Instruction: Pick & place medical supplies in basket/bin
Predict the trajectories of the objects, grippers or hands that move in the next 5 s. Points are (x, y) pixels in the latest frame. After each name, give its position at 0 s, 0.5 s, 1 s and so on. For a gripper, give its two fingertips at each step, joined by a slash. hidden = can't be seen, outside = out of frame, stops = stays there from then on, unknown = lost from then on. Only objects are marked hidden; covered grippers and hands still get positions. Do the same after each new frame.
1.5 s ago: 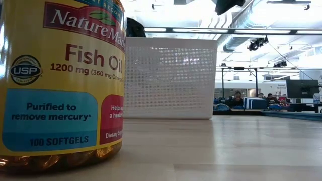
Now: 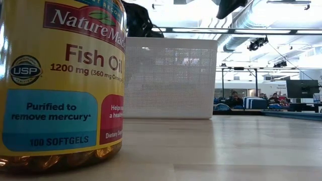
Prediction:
robot's left gripper: (124, 80)/(123, 79) (124, 84)/(122, 83) (118, 96)/(116, 97) (119, 91)/(117, 92) (118, 100)/(115, 101) (119, 102)/(117, 103) (119, 90)/(118, 90) (127, 88)/(126, 89) (120, 98)/(117, 102) (122, 100)/(120, 104) (121, 95)/(120, 97)

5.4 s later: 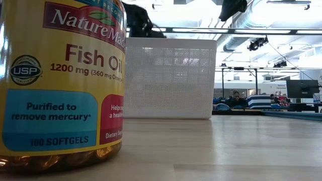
orange pill bottle with white cap: hidden hidden (171, 27) (176, 14) hidden hidden hidden hidden hidden hidden hidden
robot's left gripper: (128, 78)/(127, 79) (149, 44)/(152, 41) (169, 23)/(174, 12) outside outside outside outside outside outside outside outside
robot's right gripper: (220, 19)/(221, 22) outside/(196, 3) outside/(196, 10) outside outside outside outside outside outside outside outside

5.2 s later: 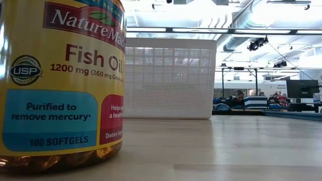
white mesh basket: (155, 78) (155, 78) (155, 78) (155, 78) (156, 78) (161, 78) (164, 78) (165, 78) stops
orange pill bottle with white cap: hidden hidden (179, 29) (163, 62) (170, 76) (174, 78) (178, 79) (178, 80) stops
robot's left gripper: outside outside outside outside outside outside outside outside outside (158, 4)/outside (170, 25)/(174, 15)
robot's right gripper: outside outside (177, 15)/(183, 25) (160, 50)/(166, 58) (168, 71)/(175, 76) (176, 75)/(184, 80) (176, 75)/(184, 80) (173, 74)/(183, 80) (170, 65)/(179, 72) (181, 41)/(189, 49) (206, 2)/(213, 11)

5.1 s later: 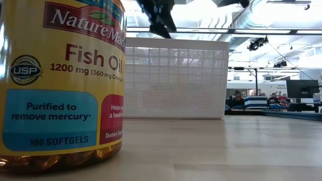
orange pill bottle with white cap: (180, 81) (180, 81) (180, 81) (180, 81) (180, 81) (179, 81) (174, 81) (158, 80) (145, 80) (137, 81) (130, 84)
robot's left gripper: (171, 32)/(176, 22) (176, 52)/(181, 49) (180, 56)/(187, 53) (178, 64)/(186, 63) (178, 71)/(184, 70) (179, 72)/(184, 71) (175, 72)/(180, 71) (157, 68)/(161, 67) (143, 64)/(146, 63) (136, 68)/(139, 66) (131, 79)/(133, 78)
robot's right gripper: outside/(215, 7) outside/(217, 9) outside/(219, 9) (215, 0)/(221, 10) (215, 1)/(221, 11) (215, 1)/(222, 11) (215, 3)/(222, 12) (217, 5)/(224, 13) (218, 7)/(224, 13) (220, 9)/(227, 15) (221, 12)/(228, 17)

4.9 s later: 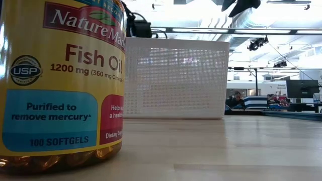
white mesh basket: (167, 78) (167, 78) (167, 78) (162, 79) (162, 79) stops
robot's left gripper: (132, 76)/(134, 75) (133, 84)/(134, 84) (134, 91)/(134, 93) (131, 91)/(132, 93) (132, 91)/(133, 93) (129, 91)/(131, 93) (132, 87)/(134, 90) (135, 81)/(137, 83) (142, 58)/(146, 55) (148, 20)/(151, 13) outside
robot's right gripper: (222, 12)/(228, 17) (220, 11)/(227, 17) (220, 11)/(227, 17) (220, 11)/(227, 17) (220, 11)/(227, 17) (220, 11)/(227, 17) (220, 11)/(227, 17) (220, 11)/(227, 17) (220, 11)/(227, 17) (221, 11)/(226, 17) (232, 9)/(234, 19)

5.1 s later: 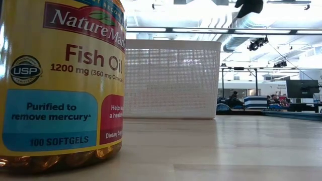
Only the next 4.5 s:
yellow fish oil bottle: (62, 78) (62, 78) (62, 78) (62, 78) (63, 77) (69, 75) (75, 72) (146, 29) (171, 9) (143, 41)
robot's left gripper: outside outside outside outside outside (90, 2)/outside outside outside outside (141, 15)/(144, 11)
robot's right gripper: (236, 8)/(237, 18) outside/(254, 5) outside/(262, 5) outside/(270, 9) outside/(272, 8) outside/(274, 7) outside/(274, 8) outside/(273, 8) outside/(266, 6) (254, 6)/(261, 10)

